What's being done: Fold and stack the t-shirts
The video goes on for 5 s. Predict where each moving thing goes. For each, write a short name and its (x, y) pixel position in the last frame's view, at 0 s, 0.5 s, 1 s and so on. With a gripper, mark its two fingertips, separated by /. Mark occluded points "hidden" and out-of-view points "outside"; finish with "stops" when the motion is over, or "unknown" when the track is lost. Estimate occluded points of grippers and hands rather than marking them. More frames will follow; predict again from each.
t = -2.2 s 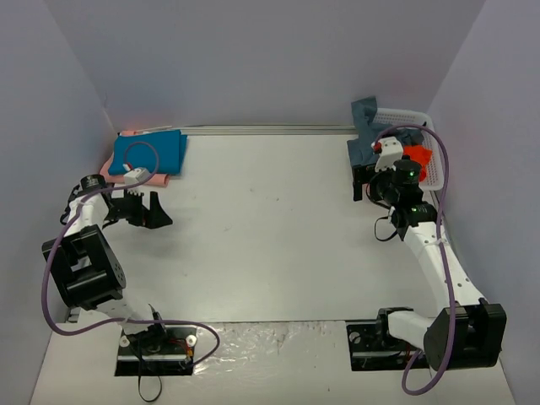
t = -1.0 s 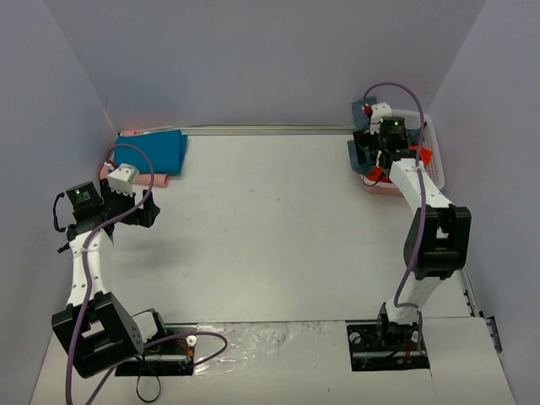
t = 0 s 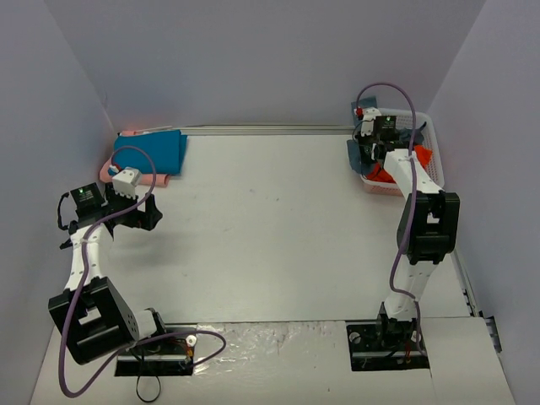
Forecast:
slate blue t-shirt: (376, 139) (377, 138) (377, 137) (378, 135) (338, 147) (305, 186) (299, 203) (300, 202) (299, 203) (301, 198) (310, 178)
robot's left gripper: (137, 208)/(161, 215) (140, 212)/(163, 219) (141, 214)/(164, 221) (142, 215)/(164, 221) (142, 216)/(164, 222) (142, 216)/(164, 222) (146, 217)/(167, 223) (148, 219)/(168, 225) (150, 221)/(169, 227) (151, 222)/(169, 228) (159, 220)/(176, 228)
robot's right gripper: (362, 159)/(362, 159) (368, 151)/(368, 151) (397, 113)/(397, 113) (414, 82)/(414, 82) (342, 82)/(342, 82) (313, 149)/(329, 138) (320, 184)/(333, 176) (303, 188)/(316, 180) (295, 198)/(301, 194) (298, 188)/(298, 188) (329, 129)/(329, 129)

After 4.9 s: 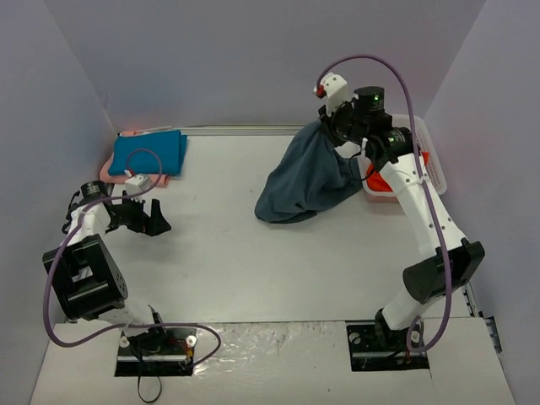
slate blue t-shirt: (309, 177) (316, 182) (324, 187) (326, 189) (328, 191) (300, 183) (296, 177) (295, 184) (299, 203) (292, 192) (290, 158)
robot's left gripper: (153, 221)/(171, 228) (205, 202)/(218, 216) (245, 213)/(254, 225) (270, 219)/(277, 231) (286, 231)/(286, 231) (228, 182)/(228, 183) (211, 159)/(211, 159) (198, 167)/(198, 167) (197, 167)/(197, 167) (206, 151)/(206, 151) (189, 142)/(189, 142)
robot's right gripper: (322, 127)/(322, 127) (351, 155)/(351, 155) (370, 153)/(370, 153) (371, 153)/(371, 153) (370, 157)/(370, 157) (366, 153)/(366, 153) (373, 125)/(373, 125) (378, 141)/(378, 141) (379, 141)/(379, 141) (355, 133)/(355, 133) (372, 124)/(372, 124)

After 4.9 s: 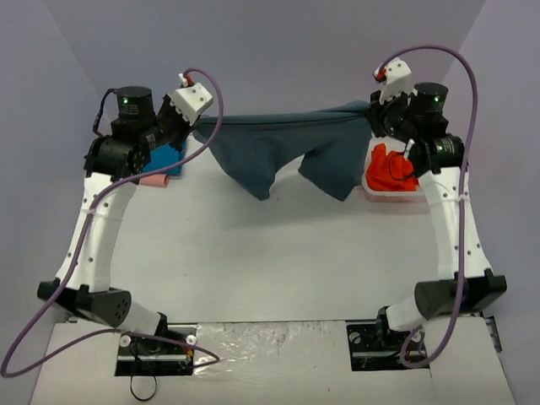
slate blue t-shirt: (291, 146) (289, 192) (288, 207) (292, 201) stops
robot's left gripper: (192, 125)/(193, 125) (179, 159)/(179, 159) (196, 143)/(196, 143) (189, 160)/(206, 176) (183, 156)/(202, 175) (201, 198)/(217, 214) (218, 187)/(221, 189) (225, 184)/(225, 185) (222, 174)/(222, 174) (214, 164)/(214, 164) (199, 150)/(199, 150)
robot's right gripper: (368, 111)/(368, 111) (386, 141)/(386, 141) (368, 128)/(368, 128) (341, 161)/(365, 153) (352, 161)/(370, 154) (337, 193)/(337, 193) (332, 221)/(332, 221) (332, 225)/(332, 225) stops

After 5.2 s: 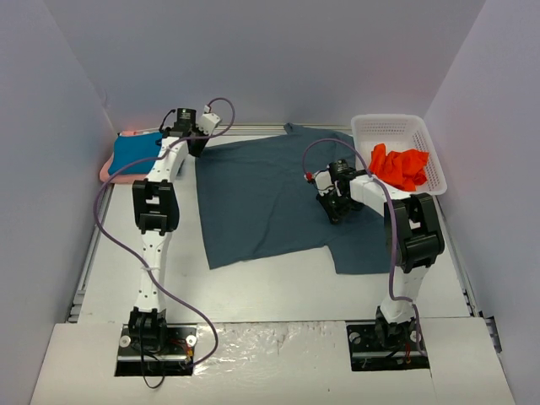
slate blue t-shirt: (289, 198) (289, 198) (289, 198) (289, 198) (286, 201) (278, 206) (268, 210) stops
robot's left gripper: (199, 151)/(199, 151) (202, 179)/(202, 179) (206, 214)/(207, 216) (220, 235)/(220, 236) (216, 244)/(216, 244) (198, 247)/(198, 247) (188, 252)/(188, 252) (187, 252)/(187, 252) (187, 254)/(187, 254) stops
robot's right gripper: (332, 227)/(332, 227) (331, 225)/(332, 225) (333, 222)/(341, 217) (349, 222)/(354, 218) (350, 221)/(356, 218) (351, 203)/(352, 202) (323, 203)/(323, 203) (316, 215)/(316, 215) (332, 209)/(332, 209) (346, 208)/(346, 208) (353, 198)/(353, 198)

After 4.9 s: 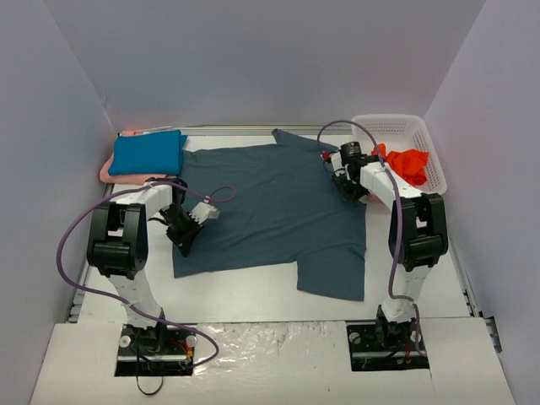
robot's left gripper: (186, 256)/(186, 256) (185, 261)/(185, 261) (184, 263)/(184, 263) (183, 265)/(183, 265) (183, 265)/(183, 265) (183, 264)/(183, 264) (178, 235)/(181, 239) (173, 256)/(177, 263) (173, 275)/(175, 285) (173, 271)/(174, 279) (178, 269)/(179, 276)
robot's right gripper: (353, 203)/(353, 203) (344, 173)/(344, 173) (337, 176)/(337, 176) (339, 182)/(339, 182) (344, 176)/(344, 176) (344, 173)/(344, 173) (346, 156)/(353, 152) (347, 207)/(359, 201) (347, 214)/(359, 208) stops

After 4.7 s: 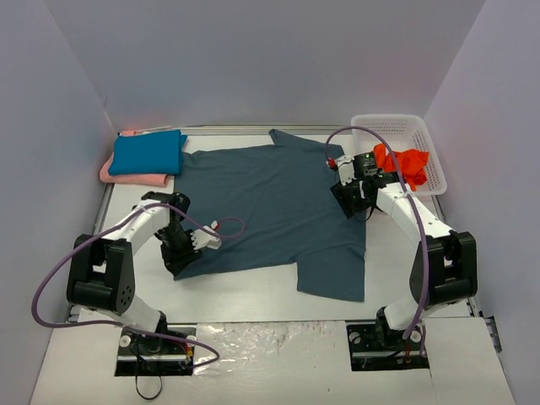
slate blue t-shirt: (271, 213) (271, 213) (271, 213) (271, 213) (272, 212) (273, 210) (274, 208) (272, 199) (270, 195) stops
robot's left gripper: (175, 268)/(177, 275) (177, 274)/(178, 281) (177, 278)/(178, 283) (178, 279)/(178, 281) (180, 278)/(180, 278) (182, 240)/(182, 240) (179, 238)/(179, 238) (169, 221)/(169, 221) (166, 206)/(166, 206) (167, 213)/(167, 213) (167, 213)/(167, 213)
robot's right gripper: (347, 214)/(359, 208) (348, 213)/(360, 207) (349, 213)/(361, 207) (350, 212)/(362, 206) (351, 211)/(363, 205) (355, 228)/(360, 223) (338, 235)/(338, 235) (328, 217)/(328, 217) (321, 210)/(325, 207) (330, 265)/(332, 260) (331, 283)/(333, 277)

